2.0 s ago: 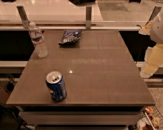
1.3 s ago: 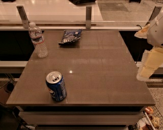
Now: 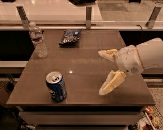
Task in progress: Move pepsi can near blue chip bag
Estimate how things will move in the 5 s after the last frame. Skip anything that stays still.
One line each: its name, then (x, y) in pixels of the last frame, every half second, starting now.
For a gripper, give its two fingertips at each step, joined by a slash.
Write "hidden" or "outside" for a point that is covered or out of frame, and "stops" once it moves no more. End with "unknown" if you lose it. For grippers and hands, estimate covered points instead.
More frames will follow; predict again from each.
white gripper with yellow fingers: (99, 53)/(101, 93) (90, 56)/(91, 96) (87, 58)/(88, 97) (79, 57)/(78, 95) (75, 58)/(74, 96) (73, 60)/(71, 99) (71, 62)/(68, 103) (67, 62)/(64, 104) (63, 63)/(59, 105) (57, 68)/(54, 99) (52, 74)/(49, 93)

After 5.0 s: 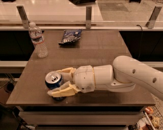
blue pepsi can: (56, 86) (55, 86) (55, 87) (65, 78) (80, 66) (96, 55) (109, 46) (109, 41) (107, 37) (104, 32) (100, 26)
white gripper with yellow fingers: (52, 74)/(49, 93) (52, 74)/(48, 93) (51, 75)/(48, 93) (61, 66)/(58, 83) (77, 55)/(73, 69) (94, 45)/(89, 57) (107, 37)/(101, 46) (107, 31)/(101, 41) (106, 27)/(99, 37) (103, 23)/(97, 32) (98, 18)/(92, 26)

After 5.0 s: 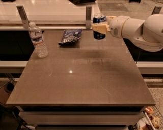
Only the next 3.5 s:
blue pepsi can: (100, 26) (97, 27) (95, 28) (94, 31) (92, 33) (91, 34) stops
white gripper with yellow fingers: (98, 18)/(92, 26) (96, 20)/(90, 26) (94, 21)/(89, 27) (93, 25)/(88, 30) (92, 27)/(87, 32) (91, 28)/(86, 32) (91, 28)/(85, 32) (90, 28)/(84, 32)

